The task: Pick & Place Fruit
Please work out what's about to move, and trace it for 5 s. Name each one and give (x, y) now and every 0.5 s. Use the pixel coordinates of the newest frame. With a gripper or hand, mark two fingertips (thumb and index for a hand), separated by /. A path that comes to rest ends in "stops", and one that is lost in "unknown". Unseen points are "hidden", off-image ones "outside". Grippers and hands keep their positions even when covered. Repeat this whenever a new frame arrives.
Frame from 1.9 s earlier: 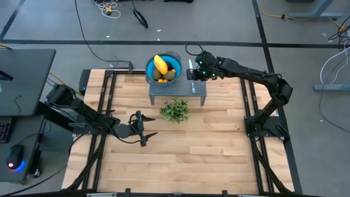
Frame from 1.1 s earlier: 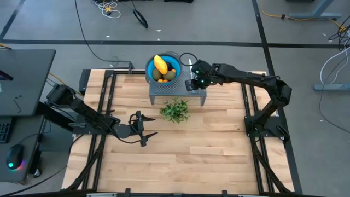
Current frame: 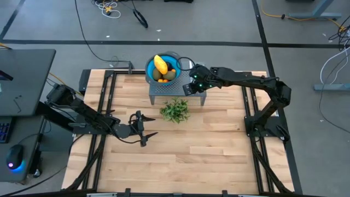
robot's left gripper: (156, 120)/(158, 132) (156, 120)/(158, 132) (156, 120)/(158, 132) (156, 118)/(159, 130) (157, 112)/(159, 124) (158, 112)/(159, 118) (157, 112)/(157, 113) (146, 109)/(146, 109) (139, 112)/(139, 112) stops
robot's right gripper: (189, 91)/(193, 90) (188, 91)/(191, 90) (190, 89)/(193, 87) (192, 106)/(194, 103) (195, 112)/(197, 107) (201, 117)/(202, 113) (208, 113)/(209, 109) (217, 112)/(217, 112) (218, 118)/(218, 118) stops

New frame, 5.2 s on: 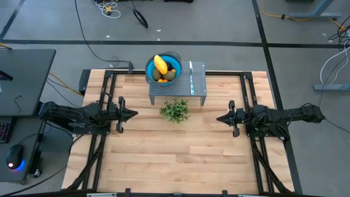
robot's right gripper: (216, 119)/(216, 119) (217, 118)/(217, 118) (217, 111)/(217, 111) (217, 117)/(217, 117) stops

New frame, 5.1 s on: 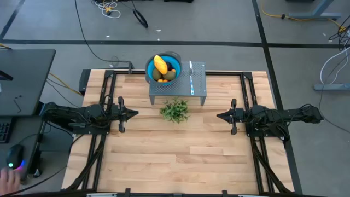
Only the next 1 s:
human hand: (0, 181)/(4, 169) (1, 166)/(7, 157) (1, 154)/(9, 147)

